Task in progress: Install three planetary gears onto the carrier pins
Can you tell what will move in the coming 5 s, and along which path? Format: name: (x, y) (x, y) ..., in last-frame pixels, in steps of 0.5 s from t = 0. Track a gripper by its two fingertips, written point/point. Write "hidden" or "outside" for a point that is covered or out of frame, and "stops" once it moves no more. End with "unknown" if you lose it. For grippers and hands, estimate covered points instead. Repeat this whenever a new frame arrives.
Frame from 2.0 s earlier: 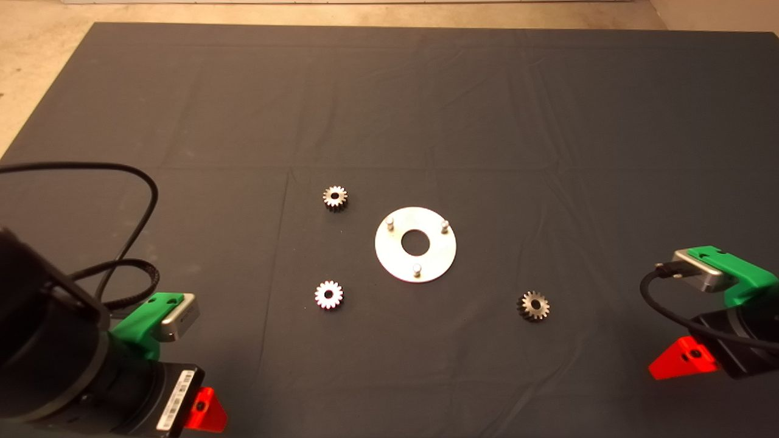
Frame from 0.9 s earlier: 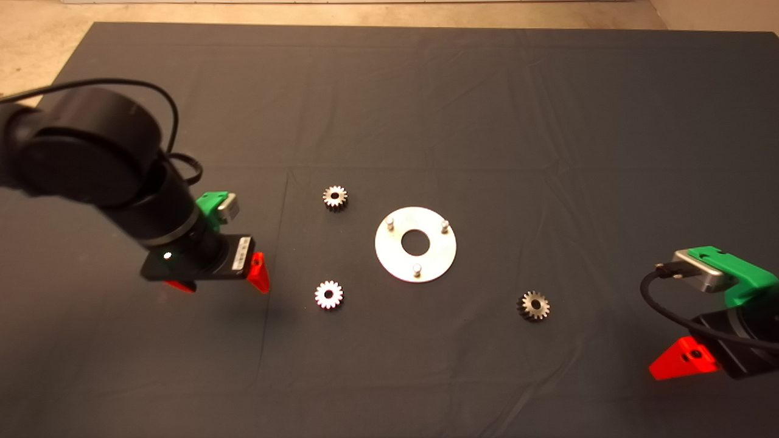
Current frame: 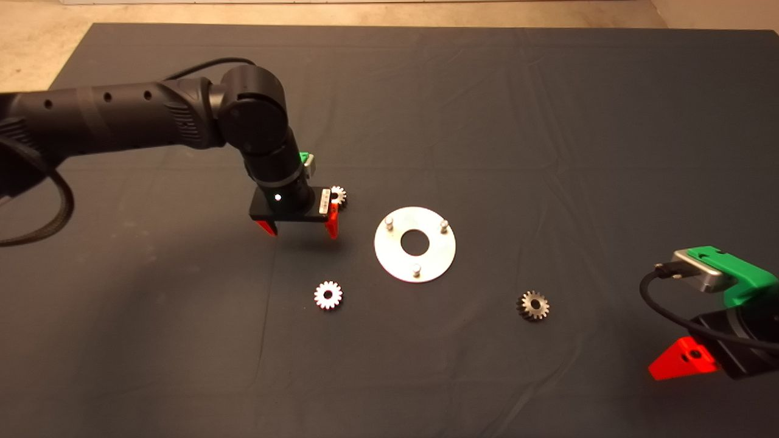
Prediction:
robot's left gripper: (284, 234)/(333, 233) (309, 225)/(357, 225) (309, 212)/(355, 213) (318, 204)/(362, 205) (316, 200)/(359, 201) (321, 199)/(357, 200) (324, 200)/(356, 201) (328, 200)/(354, 201) stops

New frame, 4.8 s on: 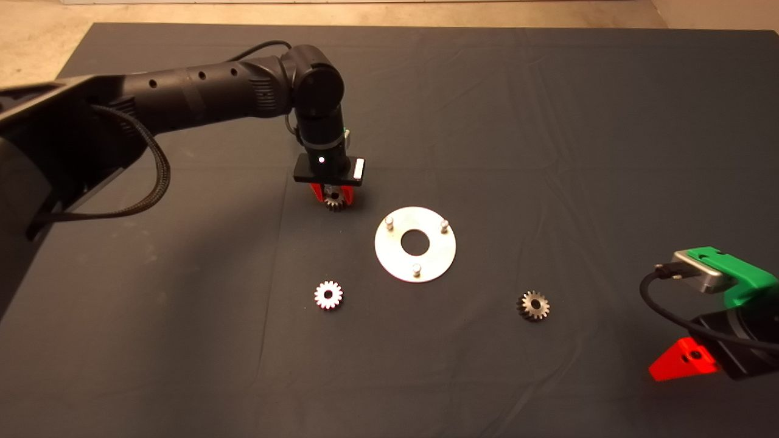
small silver gear: (333, 197) (340, 198) (345, 199) (350, 199) (356, 200) (371, 205) (386, 209) stops
robot's left gripper: (330, 199)/(347, 200) (336, 202)/(353, 203) (334, 190)/(351, 191) (347, 202)/(365, 204) (353, 201)/(371, 203) (377, 209)/(396, 212) (383, 210)/(401, 214) (380, 208)/(398, 211) (379, 210)/(397, 213) (379, 210)/(397, 213) (379, 219)/(397, 221)

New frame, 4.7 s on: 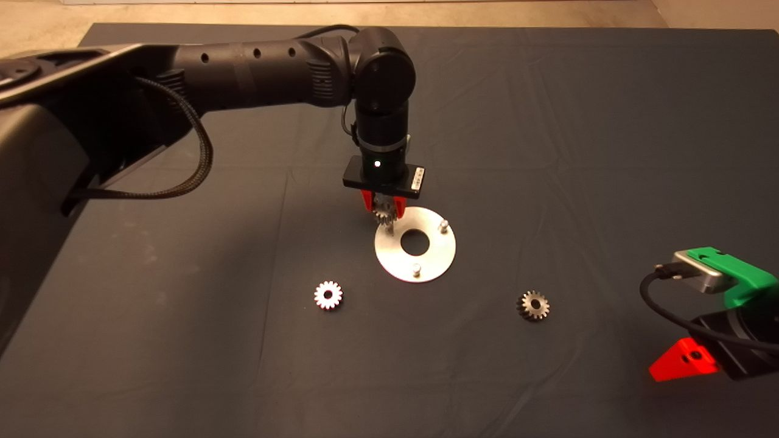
robot's left gripper: (379, 212)/(397, 215) (380, 219)/(398, 221) (382, 217)/(399, 219) (378, 213)/(396, 215) (378, 214)/(396, 216) (381, 218)/(399, 220) (383, 221)/(400, 223) (382, 220)/(400, 223) (378, 219)/(401, 222) (364, 203)/(396, 210) (281, 234)/(322, 236)

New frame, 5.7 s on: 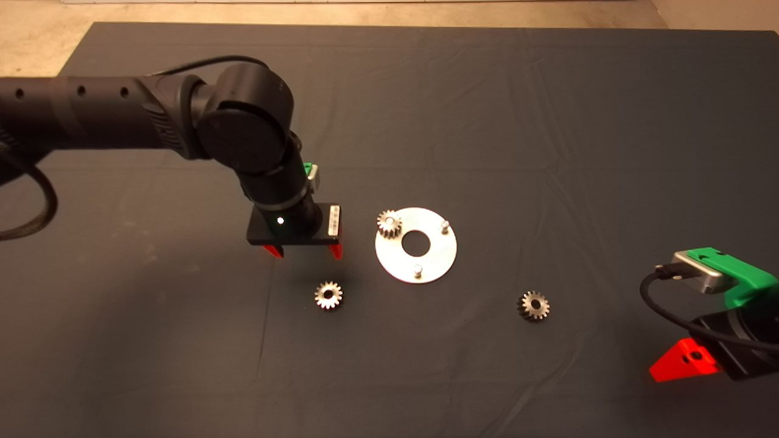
robot's left gripper: (292, 259)/(338, 256) (297, 289)/(342, 287) (301, 295)/(345, 293) (318, 297)/(362, 297) (320, 297)/(363, 297) (319, 296)/(362, 298) (314, 297)/(357, 298) (316, 299)/(357, 299) (318, 296)/(353, 296) (320, 291)/(349, 291) (325, 294)/(348, 295)

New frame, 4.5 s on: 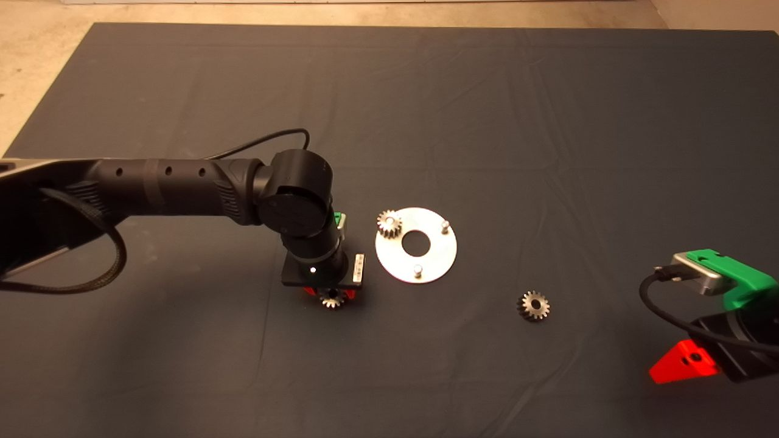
small silver gear: (331, 296) (331, 296) (331, 296) (331, 296) (335, 293) (356, 288) (391, 300) (399, 288) (406, 275) (413, 268) (417, 266)
robot's left gripper: (321, 291)/(349, 291) (325, 294)/(347, 295) (325, 295)/(346, 295) (326, 295)/(345, 295) (329, 290)/(348, 291) (362, 290)/(383, 295) (390, 297)/(411, 304) (397, 266)/(417, 271) (401, 265)/(421, 269) (412, 265)/(432, 268) (410, 263)/(430, 265)

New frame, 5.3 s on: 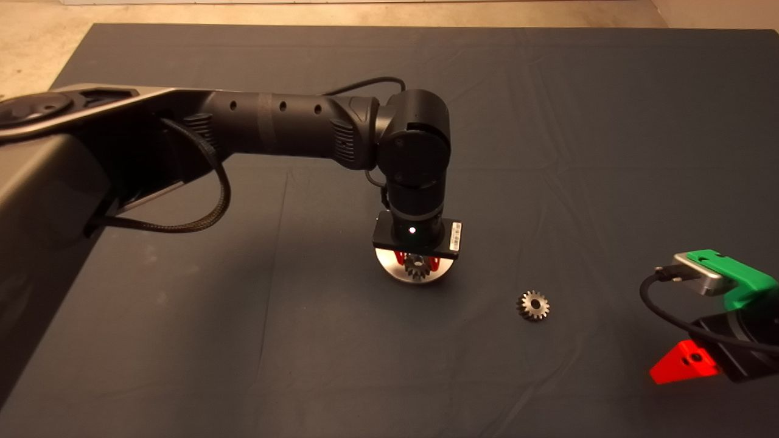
robot's left gripper: (410, 263)/(430, 265) (410, 263)/(430, 266) (410, 265)/(429, 268) (409, 265)/(429, 268) (410, 265)/(429, 267) (410, 265)/(429, 268) (410, 266)/(429, 269) (409, 265)/(431, 268) (412, 264)/(440, 269) (390, 210)/(430, 219) (290, 260)/(344, 268)
robot's right gripper: (654, 374)/(721, 363) (654, 374)/(721, 363) (654, 374)/(721, 363) (654, 374)/(721, 363) (654, 374)/(721, 363) (654, 374)/(722, 363) (655, 375)/(722, 365) (655, 375)/(722, 365) (655, 375)/(722, 365) (654, 375)/(722, 365) (634, 339)/(690, 322)

